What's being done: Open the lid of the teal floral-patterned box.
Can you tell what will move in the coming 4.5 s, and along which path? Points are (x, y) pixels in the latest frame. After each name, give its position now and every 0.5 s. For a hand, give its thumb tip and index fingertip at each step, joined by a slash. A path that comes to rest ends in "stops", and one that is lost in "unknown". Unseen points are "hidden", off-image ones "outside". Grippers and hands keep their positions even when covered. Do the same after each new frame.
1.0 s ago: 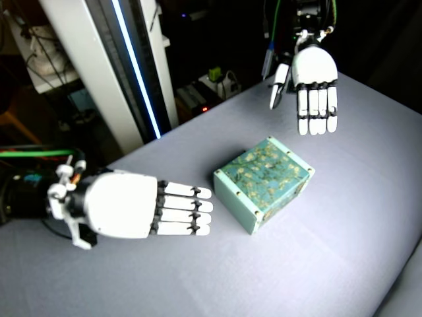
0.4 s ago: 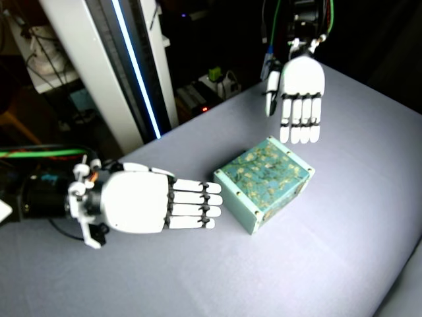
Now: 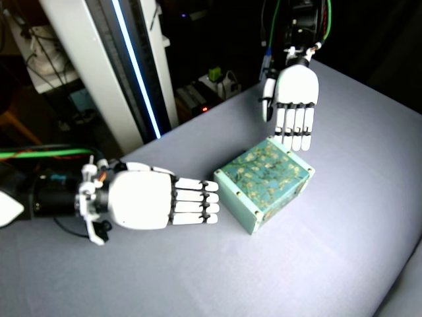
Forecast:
teal floral-patterned box with hinged lid: (263, 183) (263, 183) (266, 183) (278, 180) (282, 180) (288, 182) (291, 189) (295, 195) stops
left robot hand: (174, 177)/(218, 186) (178, 178)/(220, 187) (179, 168)/(221, 187) (185, 155)/(231, 171) (189, 156)/(235, 172) (194, 153)/(242, 172) (191, 150)/(241, 172) (189, 147)/(240, 171) (190, 149)/(241, 172) (178, 133)/(231, 153)
right robot hand: (266, 121)/(278, 146) (266, 123)/(278, 147) (265, 122)/(280, 147) (263, 117)/(274, 143) (269, 117)/(286, 142) (274, 123)/(295, 146) (274, 127)/(296, 154) (274, 132)/(297, 162) (282, 133)/(307, 160) (301, 98)/(336, 97)

